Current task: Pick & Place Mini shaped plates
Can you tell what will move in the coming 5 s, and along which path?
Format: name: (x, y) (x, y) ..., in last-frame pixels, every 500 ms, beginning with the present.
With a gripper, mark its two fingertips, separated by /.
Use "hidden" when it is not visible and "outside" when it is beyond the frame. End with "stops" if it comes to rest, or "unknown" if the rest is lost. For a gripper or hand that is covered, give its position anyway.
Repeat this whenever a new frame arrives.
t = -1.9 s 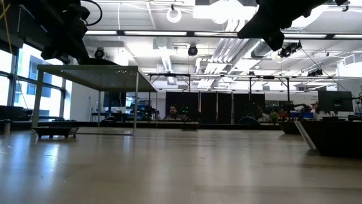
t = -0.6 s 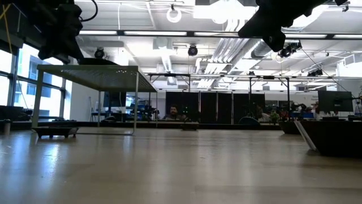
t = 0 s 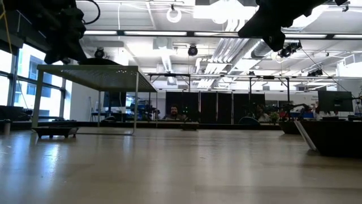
robot's left gripper: (88, 62)/(88, 62) (95, 54)/(95, 54) (110, 36)/(110, 36) (133, 27)/(133, 27) (135, 30)/(135, 30) stops
robot's right gripper: (238, 35)/(238, 35) (238, 35)/(238, 35) (246, 40)/(246, 40) (271, 62)/(274, 65) (290, 90)/(293, 99) (331, 107)/(325, 118) (321, 128)/(327, 133) (325, 125)/(331, 127) (332, 129)/(338, 128) (338, 135)/(339, 134) (277, 93)/(277, 93)

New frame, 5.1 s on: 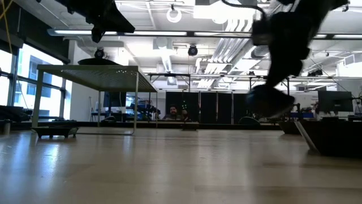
small round dark bowl: (270, 102) (230, 117) (189, 131) (189, 131) (190, 131) (191, 130) (188, 85) (183, 31) (181, 25) (181, 24) (169, 22)
robot's left gripper: (134, 31)/(134, 31) (134, 31)/(134, 31) (134, 31)/(134, 31) (134, 31)/(134, 31) (134, 31)/(134, 31) (134, 31)/(134, 31) (134, 28)/(134, 28) (155, 24)/(158, 17) (164, 19)/(167, 11) (169, 16)/(170, 15) (167, 16)/(167, 16)
robot's right gripper: (266, 91)/(266, 91) (207, 116)/(207, 116) (206, 88)/(207, 91) (210, 115)/(215, 120) (209, 125)/(214, 131) (211, 129)/(211, 130) (208, 85)/(208, 85) (201, 29)/(201, 29) (198, 23)/(198, 23) (198, 23)/(198, 23) (196, 20)/(199, 24)

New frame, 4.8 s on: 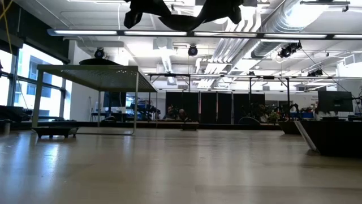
small round dark bowl: (181, 23) (150, 21) (119, 19) (105, 37) (103, 56) (101, 61) hidden hidden hidden hidden hidden
robot's left gripper: (169, 16)/(169, 16) (152, 14)/(152, 14) (113, 15)/(113, 15) (106, 34)/(106, 34) (102, 53)/(102, 53) (103, 55)/(103, 53) (103, 52)/(103, 49) (99, 28)/(99, 28) (78, 31)/(78, 31) (49, 65)/(50, 65) (33, 105)/(43, 101)
robot's right gripper: (197, 21)/(197, 22) (195, 19)/(199, 25) (196, 19)/(199, 25) (195, 19)/(199, 25) (195, 18)/(199, 24) (195, 18)/(199, 24) (195, 18)/(199, 24) (197, 17)/(199, 21) (200, 21)/(200, 22) (203, 25)/(203, 25) (203, 25)/(203, 25)

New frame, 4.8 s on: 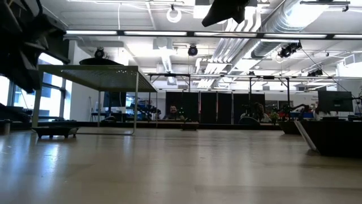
small dark footed dish: (55, 132) (55, 132) (55, 132) (59, 120) (77, 60) (105, 11) (116, 25) (116, 48) (112, 56) (110, 63) hidden
robot's left gripper: (32, 92)/(37, 90) (34, 119)/(44, 115) (37, 128)/(44, 125) (38, 133)/(43, 131) (43, 112)/(43, 112) (95, 9)/(95, 9) (116, 19)/(116, 19) (112, 53)/(112, 53) (111, 62)/(111, 62) (113, 66)/(113, 66) (111, 64)/(115, 61)
robot's right gripper: (203, 25)/(203, 25) (203, 25)/(203, 25) (201, 22)/(201, 23) (200, 21)/(200, 22) (200, 21)/(200, 21) (199, 20)/(199, 21) (198, 16)/(198, 17) stops

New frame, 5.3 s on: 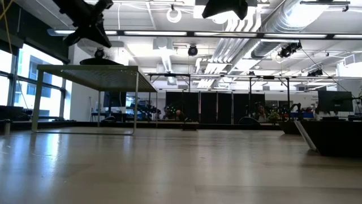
small dark square dish: (294, 127) (294, 127) (295, 128) (295, 128) (289, 121) (253, 87) (216, 53) (201, 35) (191, 21) (178, 13) (155, 27)
robot's left gripper: (111, 47)/(111, 47) (136, 31)/(136, 31) (135, 32)/(135, 32) (135, 32)/(135, 32) (135, 32)/(135, 32) (137, 18)/(137, 18) (154, 11)/(158, 4) (162, 21)/(165, 15) (165, 17)/(168, 13) (166, 6)/(166, 5) (141, 22)/(141, 22)
robot's right gripper: (202, 17)/(202, 17) (246, 63)/(246, 63) (302, 110)/(307, 111) (307, 124)/(318, 127) (310, 124)/(311, 125) (274, 88)/(274, 88) (228, 44)/(228, 44) (195, 18)/(195, 18) (190, 14)/(190, 14) (187, 10)/(189, 12) outside/(197, 2)

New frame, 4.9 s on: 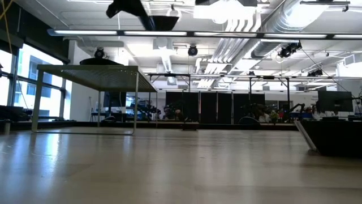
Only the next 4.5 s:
small dark square dish: (160, 23) (135, 44) (120, 63) hidden hidden hidden hidden hidden hidden hidden
robot's left gripper: (147, 19)/(147, 19) (124, 39)/(125, 39) (114, 58)/(114, 58) (116, 67)/(117, 67) (113, 67)/(116, 65) (123, 29)/(123, 28) (128, 7)/(128, 7) outside outside outside
robot's right gripper: outside/(196, 3) outside/(194, 1) outside/(194, 0) outside/(193, 0) outside (187, 20)/(188, 21) (248, 47)/(248, 48) (255, 51)/(255, 51) (255, 51)/(254, 51) (252, 48)/(252, 48)

